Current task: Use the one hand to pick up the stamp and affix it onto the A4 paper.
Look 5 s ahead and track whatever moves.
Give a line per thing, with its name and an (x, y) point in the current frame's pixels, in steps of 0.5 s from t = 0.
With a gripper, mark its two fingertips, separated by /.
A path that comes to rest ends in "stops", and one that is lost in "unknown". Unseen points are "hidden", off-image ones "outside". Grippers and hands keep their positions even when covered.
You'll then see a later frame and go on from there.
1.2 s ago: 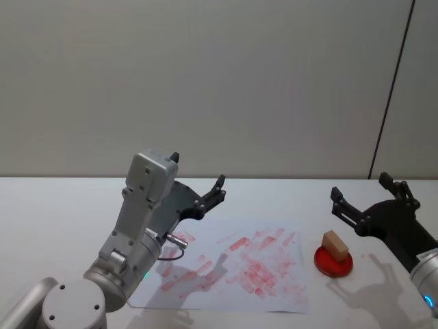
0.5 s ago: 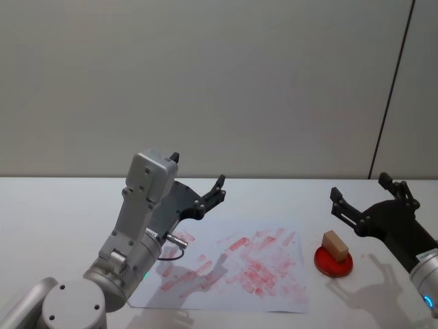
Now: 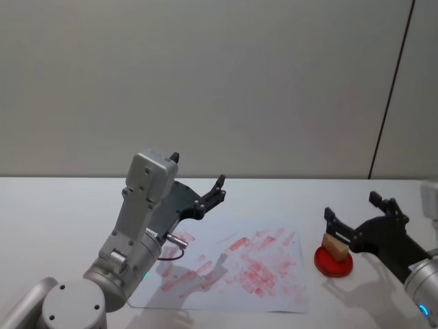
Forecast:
wooden block stamp: (335, 246) (335, 246) (335, 246) (335, 246) (333, 244) (322, 237) (300, 237) (283, 253) (280, 268) (280, 274) (285, 262)
robot's right gripper: (328, 211)/(370, 194) (319, 232)/(358, 215) (312, 242)/(348, 225) (314, 244)/(341, 231) (322, 241)/(333, 236) (319, 228)/(327, 224) (290, 228)/(298, 223) (272, 250)/(279, 244) (271, 267)/(278, 260) (271, 272)/(279, 266) (273, 267)/(280, 261)

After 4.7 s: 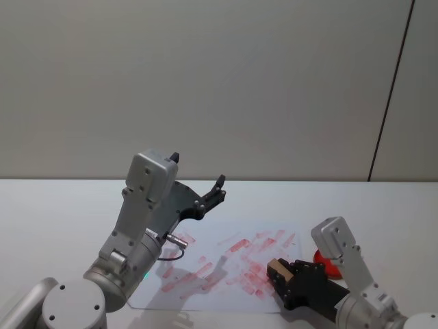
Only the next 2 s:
wooden block stamp: (280, 274) (287, 256) (309, 238) (324, 239) (333, 244)
robot's right gripper: (272, 272)/(279, 266) (278, 252)/(285, 247) (301, 229)/(309, 224) (317, 233)/(325, 229) (326, 238)/(333, 234)

